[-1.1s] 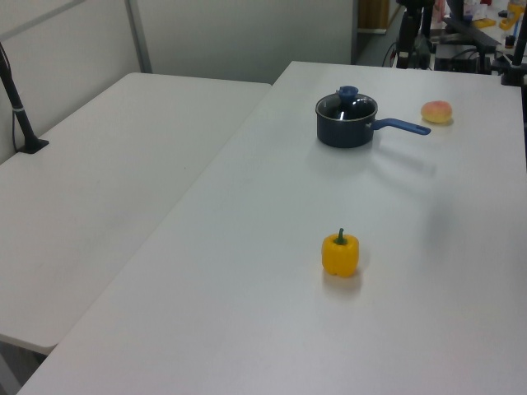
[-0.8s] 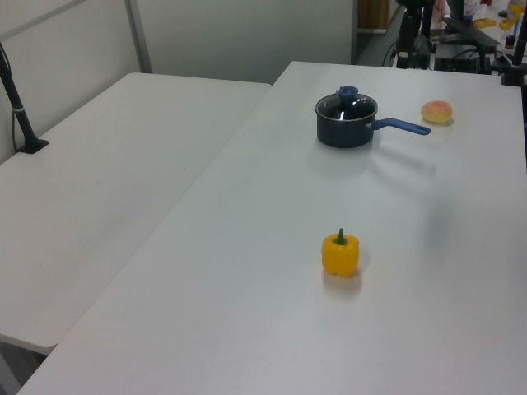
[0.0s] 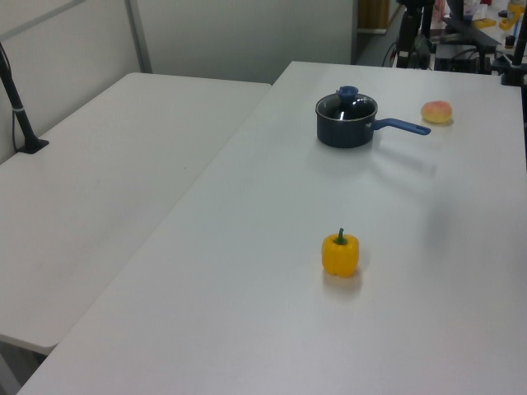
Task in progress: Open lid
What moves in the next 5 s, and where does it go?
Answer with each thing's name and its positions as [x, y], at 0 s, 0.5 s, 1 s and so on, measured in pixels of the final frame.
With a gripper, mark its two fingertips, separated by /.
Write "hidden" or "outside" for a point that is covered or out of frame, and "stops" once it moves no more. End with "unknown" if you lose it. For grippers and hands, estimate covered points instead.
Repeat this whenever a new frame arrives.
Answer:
gripper: [406, 54]/[400, 68] [411, 54]/[405, 68] [416, 42]/[406, 55] [397, 31]/[376, 40] [388, 39]/[365, 49] [370, 64]/[349, 75] [360, 78]/[339, 89] [356, 82]/[335, 93] [355, 87]/[335, 99] [352, 92]/[338, 100] [351, 82]/[337, 90]

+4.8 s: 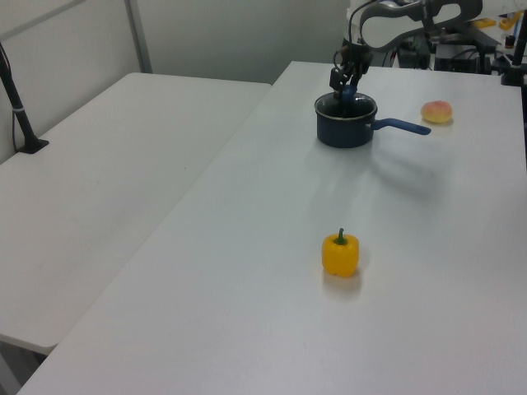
glass lid with blue knob: [346, 104] [344, 86] [373, 72] [424, 102] [433, 148] [428, 183] [421, 193] [419, 197] stops
gripper: [351, 90]/[337, 98] [351, 70]/[336, 78] [373, 54]/[360, 63] [422, 77]/[416, 89] [435, 139]/[434, 153] [420, 165]/[418, 180] [417, 174]/[414, 190] [417, 175]/[414, 192] [416, 143]/[410, 165] [421, 72]/[412, 90] [426, 60]/[410, 76]

